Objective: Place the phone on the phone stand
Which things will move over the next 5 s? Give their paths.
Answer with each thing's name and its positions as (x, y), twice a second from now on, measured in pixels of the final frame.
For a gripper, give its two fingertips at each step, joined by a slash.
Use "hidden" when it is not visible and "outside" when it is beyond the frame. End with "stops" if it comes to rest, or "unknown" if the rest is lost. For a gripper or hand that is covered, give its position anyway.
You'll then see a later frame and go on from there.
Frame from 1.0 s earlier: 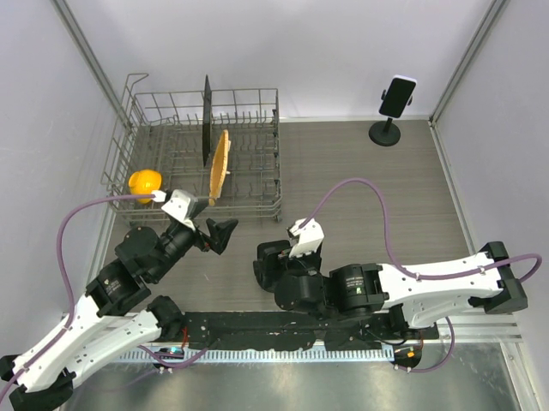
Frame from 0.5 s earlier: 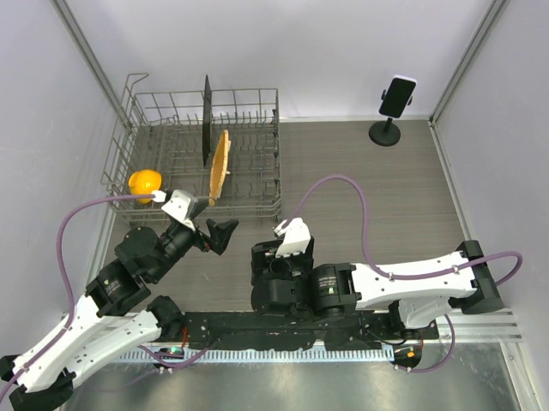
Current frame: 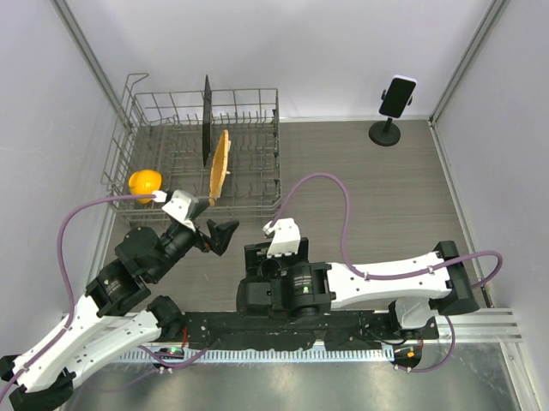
black phone: (274, 261) (274, 261) (284, 254) (316, 230) (347, 201) (352, 141) (352, 103) (351, 98) (349, 100) stops
black round-base phone stand: hidden hidden hidden hidden (335, 225) (345, 173) (345, 133) (344, 125) stops
robot's right gripper: (254, 257)/(287, 252) (257, 254)/(289, 251) (258, 252)/(289, 247) (270, 248)/(302, 242) (329, 193)/(360, 195) (338, 141)/(365, 144) (339, 98)/(363, 102) (337, 91)/(361, 94) (334, 90)/(360, 92) (338, 67)/(366, 68) (352, 146)/(382, 151)

